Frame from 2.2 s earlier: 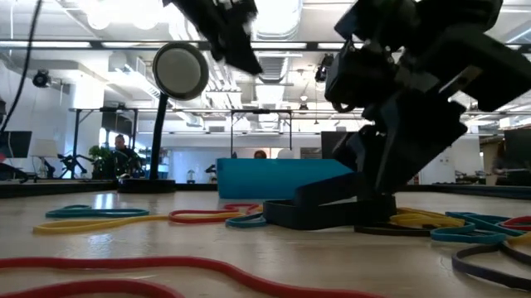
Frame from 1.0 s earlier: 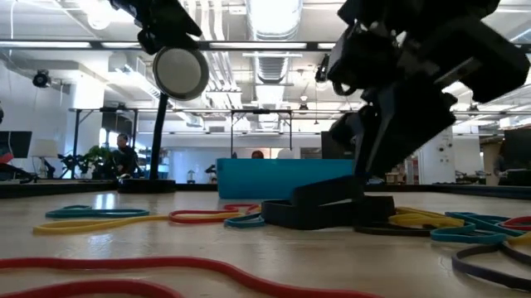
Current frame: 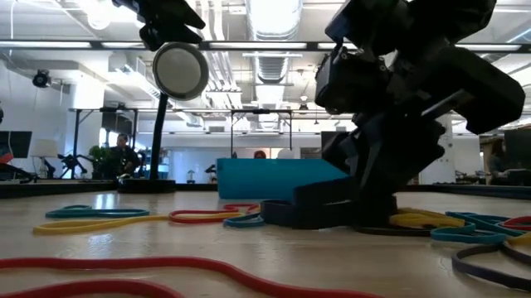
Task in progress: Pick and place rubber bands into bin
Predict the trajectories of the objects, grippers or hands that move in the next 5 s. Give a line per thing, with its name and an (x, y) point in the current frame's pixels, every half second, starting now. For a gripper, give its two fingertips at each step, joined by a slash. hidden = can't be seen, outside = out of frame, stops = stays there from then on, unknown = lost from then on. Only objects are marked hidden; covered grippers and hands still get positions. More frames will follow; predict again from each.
wide black rubber band: (326, 208) (353, 154) (338, 123) (319, 145) (314, 179) (316, 190) stops
red rubber band: (213, 214) (213, 214) (213, 214) (213, 214) (213, 214) (213, 214) (213, 214) (213, 214) (215, 214) (225, 202) (255, 122)
robot's left gripper: (203, 39)/(205, 26) (203, 41)/(205, 28) (217, 57)/(218, 44) (232, 89)/(229, 75) (229, 127)/(226, 116) (230, 164)/(220, 164) (229, 198)/(218, 202) (240, 211)/(227, 213) (231, 224)/(225, 225) (223, 198)/(223, 198) (256, 93)/(256, 93)
robot's right gripper: (361, 209)/(358, 210) (363, 129)/(363, 129) (328, 85)/(328, 85) (313, 130)/(313, 130) (310, 156)/(311, 158) (306, 106)/(307, 111) (331, 50)/(329, 61) (349, 31)/(345, 46) (361, 22)/(355, 39) (361, 24)/(356, 40) (361, 28)/(356, 43)

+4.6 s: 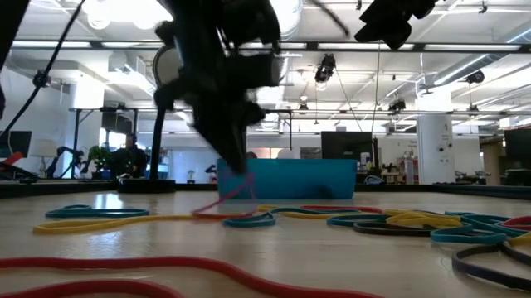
red rubber band: (227, 199) (261, 103) (256, 132) (254, 161) hidden hidden hidden hidden hidden hidden hidden
red rubber band: (342, 209) (342, 209) (342, 209) (342, 209) (342, 209) (342, 209) (342, 209) (342, 209) (343, 209) (366, 207) (422, 203)
robot's left gripper: (240, 170)/(240, 170) (258, 83)/(258, 83) (252, 112)/(252, 112) (254, 143)/(254, 143) (258, 136)/(261, 138) (261, 80)/(264, 79) (251, 38)/(253, 33) (246, 38)/(248, 32) (245, 39)/(247, 33) (241, 49)/(243, 43) (242, 46)/(244, 40)
robot's right gripper: (361, 25)/(356, 41) (361, 30)/(356, 44) (362, 37)/(358, 51) (377, 74)/(375, 87) (379, 76)/(377, 90) (394, 142)/(381, 154) (379, 189)/(364, 192) (377, 219)/(364, 216) (372, 232)/(365, 225) (374, 227)/(376, 223) (432, 199)/(431, 195)

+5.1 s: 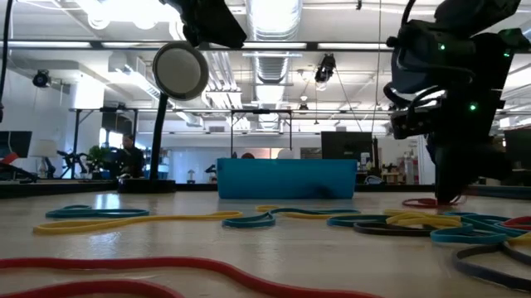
red rubber band: (433, 202) (439, 203) (444, 203) (447, 204) (446, 203) (441, 203) (435, 199) (374, 132) (336, 146) (304, 153) (290, 166)
robot's left gripper: (243, 46)/(245, 39) (243, 43)/(245, 35) (244, 42)/(246, 35) (247, 39)/(249, 31) (249, 37)/(251, 29) (249, 37)/(251, 29) (248, 37)/(251, 30) (248, 37)/(251, 30) (252, 32)/(255, 24) (253, 30)/(256, 22) (251, 35)/(253, 27)
robot's right gripper: (442, 204)/(441, 201) (437, 173)/(437, 173) (435, 132)/(435, 132) (450, 167)/(442, 170) (455, 207)/(444, 205) (443, 219)/(440, 216) (429, 191)/(429, 191) (371, 119)/(371, 119) (324, 116)/(324, 116) (294, 141)/(295, 142) (294, 134)/(296, 138)

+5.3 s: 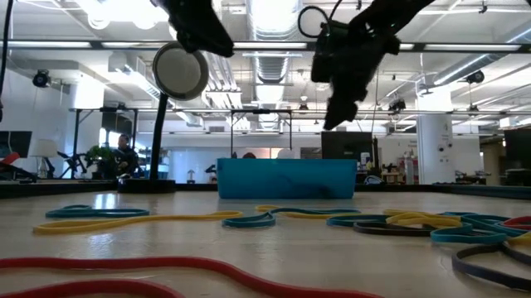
teal rubber band: (95, 212) (95, 212) (95, 212) (95, 212) (95, 211) (95, 211) (93, 211) (98, 207) (135, 192) (196, 167) (257, 142)
robot's left gripper: (232, 54)/(232, 47) (201, 68)/(194, 56) (126, 117)/(104, 105) (116, 170)/(84, 162) (106, 202)/(69, 199) (110, 216)/(77, 219) (85, 240)/(63, 243) (76, 238)/(76, 238) (179, 144)/(179, 144) (267, 88)/(267, 88) (275, 99)/(275, 99)
robot's right gripper: (327, 121)/(326, 129) (391, 94)/(386, 104) (431, 96)/(425, 106) (426, 98)/(420, 108) (425, 100)/(421, 108) (426, 102)/(422, 110) (426, 103)/(422, 110) (426, 103)/(422, 110) (425, 104)/(422, 110) stops

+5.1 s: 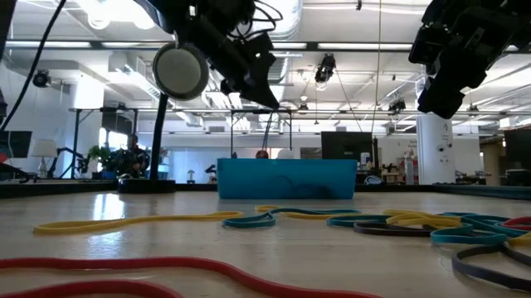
robot's left gripper: (275, 106)/(275, 106) (276, 124)/(276, 124) (277, 120)/(280, 120) (267, 77)/(269, 74) (241, 58)/(242, 54) stops
robot's right gripper: (422, 106)/(420, 111) (421, 107)/(419, 111) (421, 106)/(419, 111) (435, 75)/(429, 82) outside outside outside outside outside outside outside

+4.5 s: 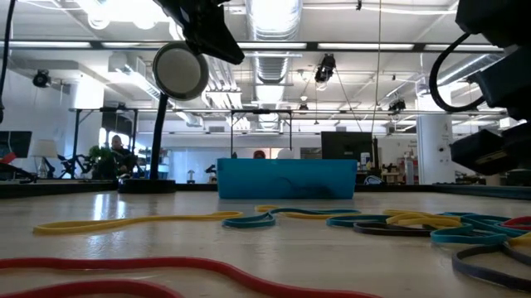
thin dark rubber band: hidden hidden hidden hidden hidden (321, 116) (313, 151) hidden hidden hidden hidden
robot's left gripper: (241, 62)/(242, 58) (241, 62)/(242, 58) (241, 62)/(243, 58) (242, 61)/(243, 57) (244, 59)/(246, 55) (250, 52)/(252, 47) (251, 50)/(253, 45) (251, 50)/(253, 46) (254, 45)/(254, 38) (236, 49)/(230, 38) (243, 112)/(231, 106)
robot's right gripper: outside outside outside (427, 51)/(427, 51) (344, 44)/(344, 44) (317, 89)/(317, 89) (309, 136)/(309, 136) (300, 131)/(304, 134) (324, 95)/(323, 104) (397, 49)/(388, 68) (466, 52)/(448, 75)

